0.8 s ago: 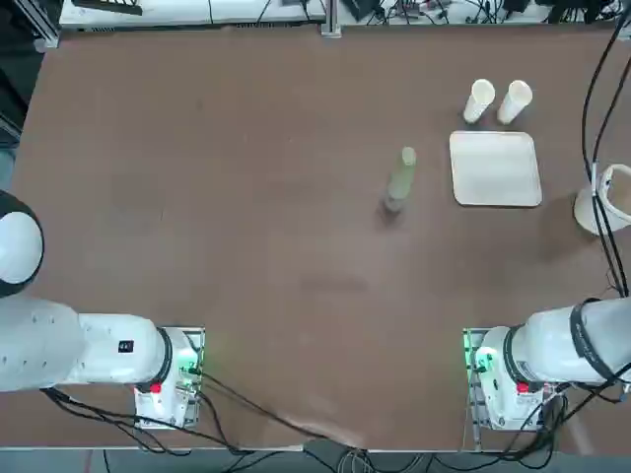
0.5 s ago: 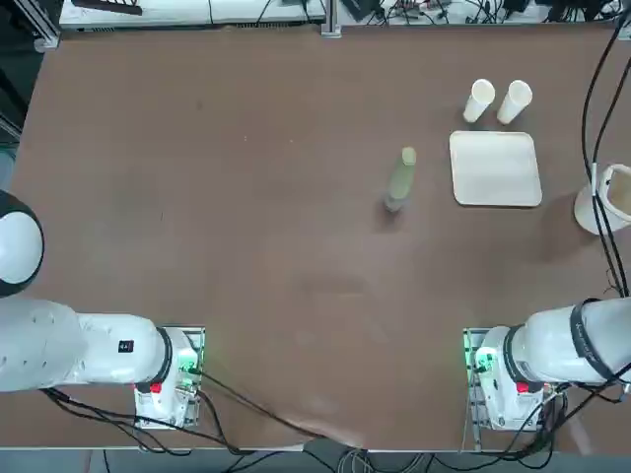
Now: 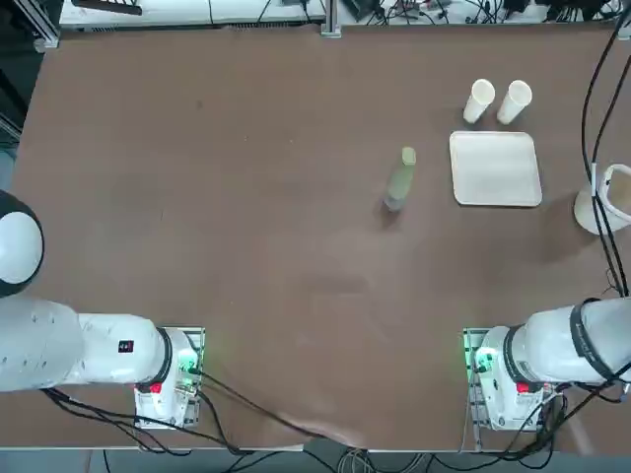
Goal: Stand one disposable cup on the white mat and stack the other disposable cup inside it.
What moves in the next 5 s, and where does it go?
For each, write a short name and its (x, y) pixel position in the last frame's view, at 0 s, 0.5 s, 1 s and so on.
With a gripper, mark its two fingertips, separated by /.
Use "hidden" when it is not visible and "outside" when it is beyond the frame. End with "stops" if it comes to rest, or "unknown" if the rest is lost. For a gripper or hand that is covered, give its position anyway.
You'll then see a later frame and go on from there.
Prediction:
white disposable cup: (479, 101) (479, 101) (479, 101) (479, 101) (479, 101) (480, 102) (487, 100) (497, 113) (501, 139) (500, 149) (500, 153)
right gripper: outside (487, 53)/(515, 51) (480, 64)/(506, 62) (469, 83)/(492, 81) (464, 99)/(485, 97) (467, 103)/(478, 101) (476, 98)/(483, 96) (486, 111)/(494, 109) (490, 137)/(498, 134) (491, 148)/(502, 145) (491, 142)/(510, 140)

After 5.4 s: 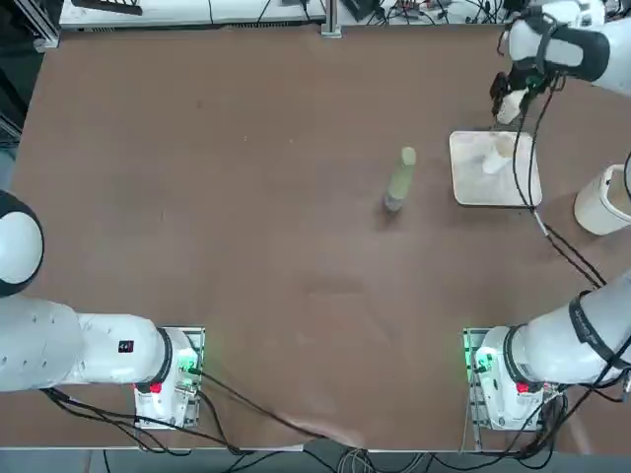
white disposable cup: (515, 102) (515, 102) (515, 102) (515, 102) (518, 97) (536, 88) (529, 101) (523, 119) (520, 128) (515, 135) (505, 147)
right gripper: (495, 114)/(522, 111) (499, 92)/(527, 90) (496, 96)/(520, 94) (498, 102)/(514, 99) (506, 98)/(515, 95) (523, 85)/(531, 82) (516, 97)/(525, 93) (510, 116)/(518, 112) (507, 125)/(516, 121) (503, 128)/(515, 125) (498, 125)/(522, 123)

